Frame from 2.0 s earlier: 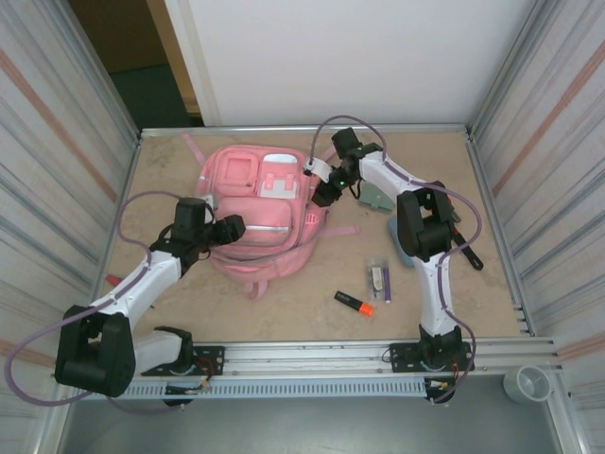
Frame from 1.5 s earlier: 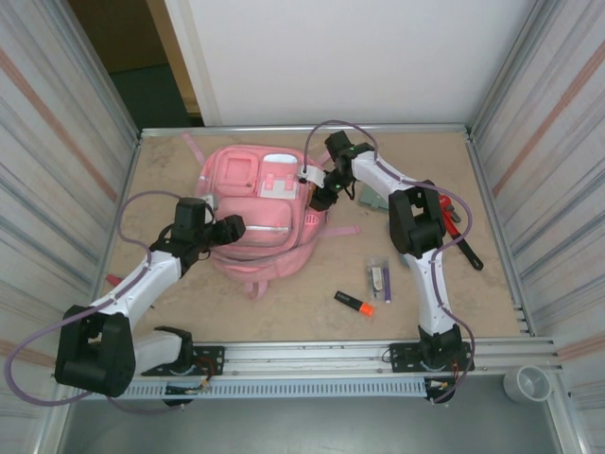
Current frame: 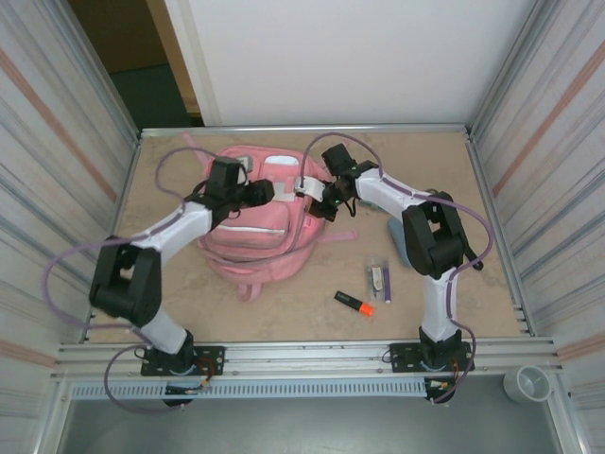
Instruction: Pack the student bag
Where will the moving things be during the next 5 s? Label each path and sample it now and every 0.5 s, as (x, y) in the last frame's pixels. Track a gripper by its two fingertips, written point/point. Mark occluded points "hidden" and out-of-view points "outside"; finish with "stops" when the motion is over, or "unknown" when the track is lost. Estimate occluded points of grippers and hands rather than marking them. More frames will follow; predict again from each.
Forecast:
pink backpack: (261, 214) (261, 213) (262, 207) (264, 211) (260, 211) (267, 202) (288, 193) (293, 190) (294, 188) (295, 187) (281, 187)
robot's left gripper: (255, 192)/(271, 190) (286, 184)/(293, 183) (287, 176)/(292, 175) (272, 181)/(286, 176) (261, 215)/(271, 213) (283, 209)/(284, 209) (279, 206)/(282, 205) (226, 208)/(244, 202) (235, 199)/(249, 196) (240, 197)/(252, 195) (247, 196)/(248, 196)
robot's right gripper: (310, 211)/(310, 211) (310, 213)/(310, 213) (300, 235)/(300, 235) (307, 231)/(307, 231) (315, 212)/(315, 212) (318, 212)/(318, 212) (316, 234)/(316, 234) (320, 227)/(320, 227) stops

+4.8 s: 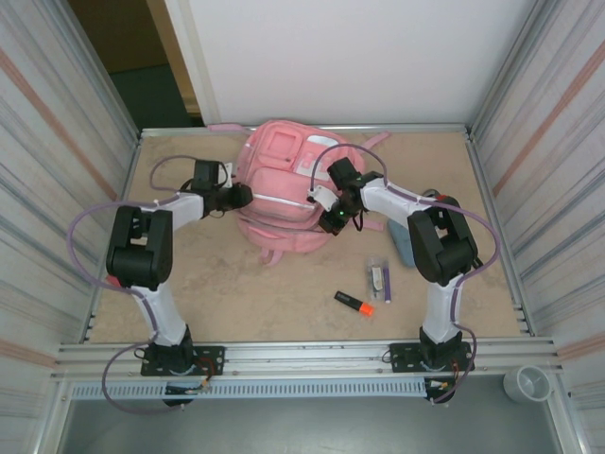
pink backpack: (296, 186) (258, 187) (253, 194) (249, 199) stops
robot's left gripper: (248, 198)/(253, 196) (227, 210)/(228, 210) (224, 226)/(225, 225) (217, 220)/(217, 219) (218, 218)/(219, 217) (220, 218)/(221, 217) (220, 218)/(221, 217) (221, 218)/(222, 217) (221, 218)/(222, 217) (217, 222)/(218, 221) (219, 223)/(220, 222)
robot's right gripper: (323, 227)/(323, 227) (311, 202)/(311, 202) (307, 218)/(307, 218) (311, 194)/(311, 194) (318, 203)/(321, 199) (304, 216)/(305, 211) (302, 218)/(302, 214) (298, 218)/(299, 213) (298, 214)/(298, 214) (300, 205)/(300, 205) (303, 215)/(305, 206)

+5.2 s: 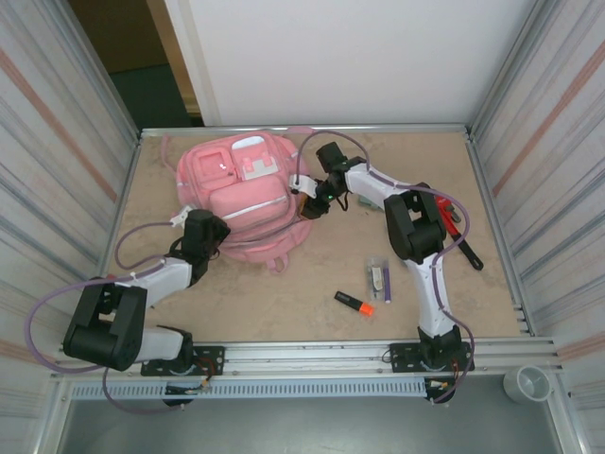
robot's left gripper: (220, 223)/(220, 222) (219, 223)/(220, 222) (210, 229)/(211, 228) (212, 227)/(213, 226) (210, 230)/(211, 229) (217, 224)/(218, 223) (218, 230)/(218, 229) (232, 225)/(232, 224) (249, 233)/(257, 227) (237, 220)/(248, 212) (237, 220)/(247, 213)
robot's right gripper: (300, 214)/(301, 206) (301, 213)/(301, 212) (289, 223)/(289, 223) (292, 220)/(292, 220) (265, 235)/(265, 234) (287, 211)/(287, 211) (255, 235)/(255, 235) (274, 232)/(275, 232) (306, 214)/(306, 214) stops

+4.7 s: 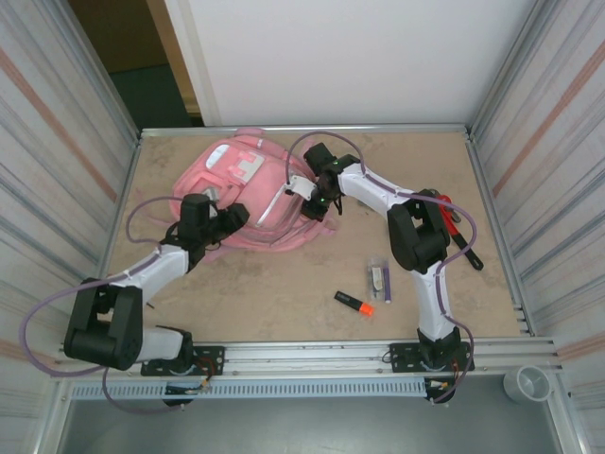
robot's left gripper: (235, 220)/(247, 212) (240, 219)/(247, 215) (241, 220)/(241, 220) (238, 219)/(238, 219) (239, 218)/(240, 218) (235, 224)/(245, 219) (282, 196)/(282, 196) (285, 199)/(286, 198) (286, 196)/(286, 196) (265, 185)/(275, 181) (249, 233)/(262, 230)
robot's right gripper: (307, 214)/(307, 214) (307, 212)/(307, 212) (296, 224)/(296, 224) (279, 239)/(279, 239) (290, 232)/(290, 232) (304, 219)/(304, 219) (305, 213)/(305, 213) (303, 219)/(303, 219) (302, 227)/(302, 227) (281, 234)/(284, 233) (272, 237)/(282, 235)

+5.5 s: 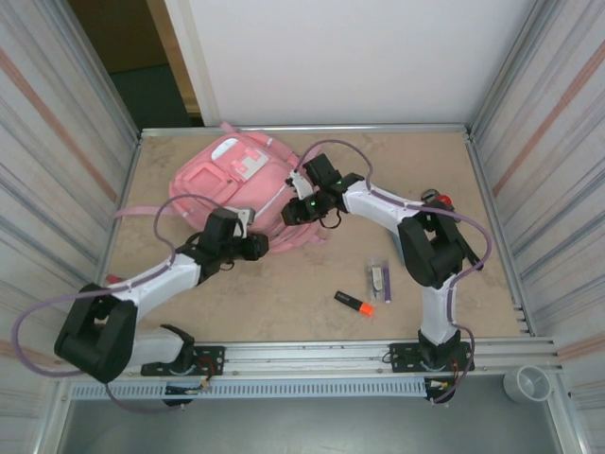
robot's left gripper: (259, 242)/(268, 243) (265, 246)/(274, 246) (274, 243)/(279, 243) (276, 244)/(281, 243) (275, 242)/(276, 242) (262, 244)/(263, 244) (245, 241)/(246, 241) (216, 231)/(217, 231) (202, 226)/(218, 222) (264, 212)/(290, 231) (280, 209)/(298, 232)
robot's right gripper: (283, 221)/(287, 220) (290, 237)/(292, 236) (290, 237)/(292, 236) (287, 238)/(289, 238) (291, 237)/(291, 237) (298, 237)/(298, 237) (306, 235)/(306, 235) (316, 232)/(316, 232) (309, 235)/(309, 235) (324, 209)/(331, 209) (328, 210)/(337, 210)

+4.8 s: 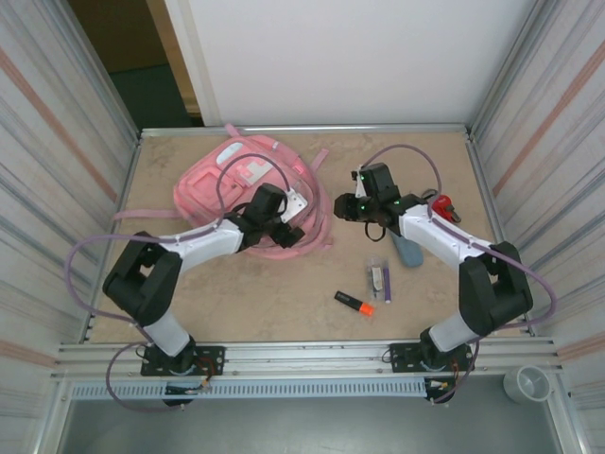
pink backpack: (253, 197) (252, 197) (252, 197) (255, 197) (255, 197) (257, 198) (261, 200) (264, 203) stops
blue glasses case: (405, 242) (405, 242) (405, 242) (405, 242) (403, 239) (369, 233) (315, 225) (283, 207) (271, 198) (264, 199) (264, 199)
robot's left gripper: (278, 206)/(299, 230) (282, 213)/(292, 223) (282, 206)/(284, 207) (272, 192)/(274, 193) (272, 193)/(274, 194) (272, 192)/(274, 194) (269, 190)/(271, 191) (266, 182)/(267, 183) (263, 169)/(264, 169) stops
robot's right gripper: (337, 207)/(346, 208) (309, 221)/(315, 222) (314, 222)/(322, 223) (382, 218)/(415, 223) (388, 246)/(417, 252) (390, 242)/(408, 245) (313, 233)/(329, 227) (275, 219)/(290, 217) (252, 196)/(275, 201) (320, 195)/(349, 196) (363, 184)/(391, 177)

